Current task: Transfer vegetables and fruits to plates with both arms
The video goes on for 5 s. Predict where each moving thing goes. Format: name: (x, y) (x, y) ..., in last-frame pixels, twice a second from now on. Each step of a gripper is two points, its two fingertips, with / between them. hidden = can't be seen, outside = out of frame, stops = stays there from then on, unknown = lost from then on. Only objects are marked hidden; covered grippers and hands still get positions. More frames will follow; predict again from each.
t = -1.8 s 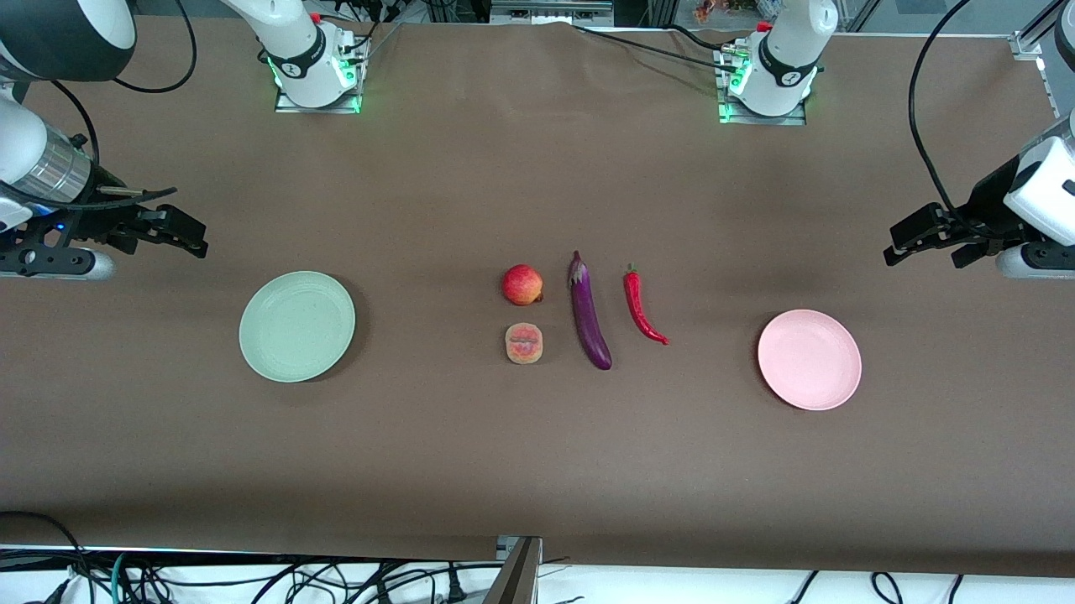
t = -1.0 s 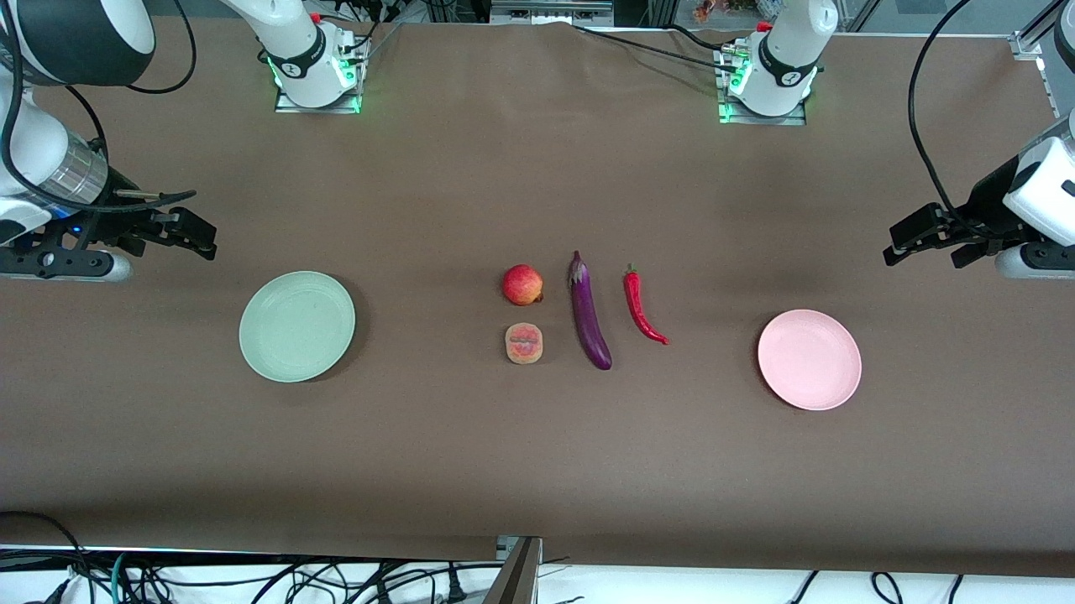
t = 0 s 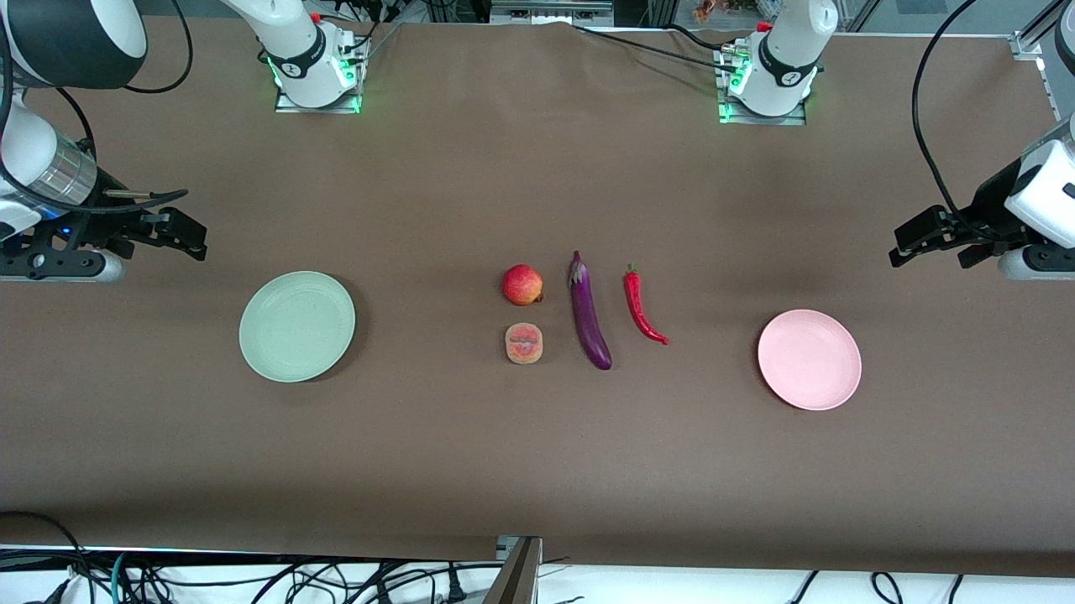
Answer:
red pomegranate: (522, 285) (522, 285) (522, 285) (522, 285) (522, 285) (522, 285) (522, 285) (522, 285) (521, 288) (408, 299) (289, 310)
red chili pepper: (640, 309) (640, 309) (640, 309) (640, 309) (640, 309) hidden hidden (889, 345) (833, 358) stops
robot's left gripper: (893, 261)/(956, 261) (840, 272)/(899, 270) (664, 304)/(714, 300) (631, 317)/(675, 315) (621, 303)/(657, 300) (644, 301)/(652, 300) (774, 314)/(783, 313) (881, 333)/(889, 334) (823, 346)/(835, 347) (811, 346)/(856, 350) (658, 327)/(704, 323)
robot's right gripper: (135, 254)/(201, 256) (135, 254)/(200, 256) (138, 255)/(205, 253) (203, 277)/(264, 269) (287, 307)/(341, 303) (454, 303)/(502, 314) (500, 282)/(542, 298) (498, 283)/(539, 299) (502, 285)/(536, 299) (394, 291)/(434, 302) (261, 316)/(302, 319)

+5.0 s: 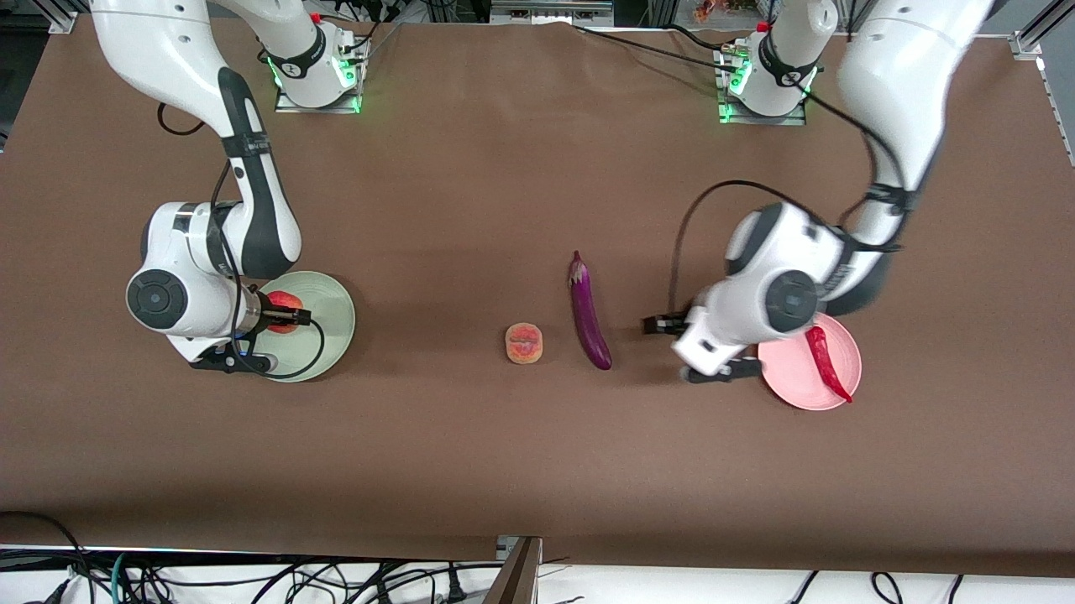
pinkish peach: (524, 342) (524, 342) (524, 342) (524, 342) (524, 342) (524, 345) (470, 344) (417, 335) (371, 324) (325, 313) (316, 310)
purple eggplant: (588, 314) (588, 314) (588, 314) (693, 320) (797, 325) (800, 330) (792, 332) stops
robot's left gripper: (648, 327)/(694, 322) (566, 323)/(607, 315) (580, 329)/(599, 324) (670, 340)/(686, 336) (803, 342)/(820, 341) (789, 340)/(820, 340) (836, 346)/(886, 344) (932, 291)/(991, 293) (952, 229)/(1022, 236) (937, 208)/(1010, 213) (922, 225)/(991, 229)
robot's right gripper: (260, 316)/(301, 319) (252, 321)/(298, 325) (315, 315)/(362, 326) (454, 322)/(497, 341) (494, 333)/(535, 349) (509, 334)/(547, 346) (462, 333)/(497, 343) (315, 319)/(352, 323) (291, 313)/(336, 316) (217, 290)/(272, 295) (155, 244)/(217, 245)

